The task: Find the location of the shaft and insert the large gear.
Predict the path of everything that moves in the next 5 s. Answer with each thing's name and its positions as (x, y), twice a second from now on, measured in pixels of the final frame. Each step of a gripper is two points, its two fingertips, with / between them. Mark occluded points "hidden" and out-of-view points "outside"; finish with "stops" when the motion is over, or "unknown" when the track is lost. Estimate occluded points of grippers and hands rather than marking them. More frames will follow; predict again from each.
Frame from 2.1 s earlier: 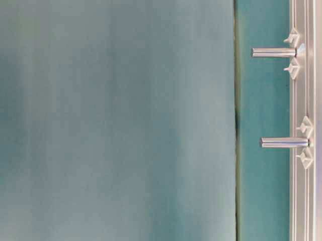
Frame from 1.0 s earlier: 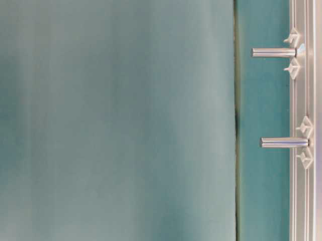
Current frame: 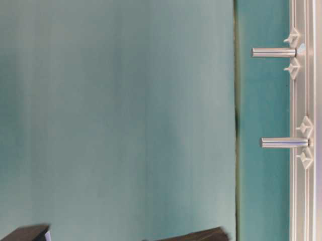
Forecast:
robot's left gripper: (208, 233)/(209, 235) (262, 212)/(264, 214) (288, 190)/(290, 191) outside outside outside outside outside outside outside outside

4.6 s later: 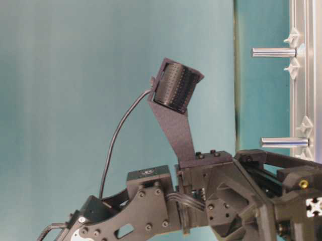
large blue gear: hidden hidden hidden hidden hidden hidden hidden hidden (320, 158) (294, 136) (261, 107)
robot's left gripper: outside outside outside outside outside outside outside outside outside (269, 116)/(300, 124) (214, 96)/(230, 100)

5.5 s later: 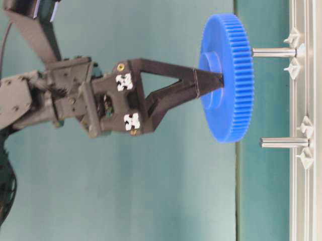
large blue gear: (227, 78) (226, 63) (233, 49) (236, 46) (234, 48) (238, 49) (248, 50) (252, 51) stops
robot's left gripper: (199, 71)/(213, 73) (199, 56)/(213, 55) (209, 44)/(225, 41) (209, 43)/(223, 39) (208, 46)/(222, 42) (212, 47)/(227, 42) (228, 47)/(244, 44) (226, 50)/(241, 46) stops

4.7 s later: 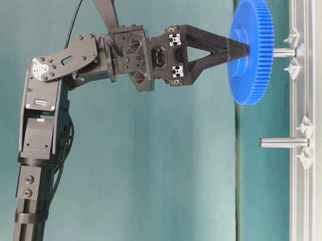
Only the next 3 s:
large blue gear: (251, 51) (251, 51) (263, 51) (276, 51) (286, 51) stops

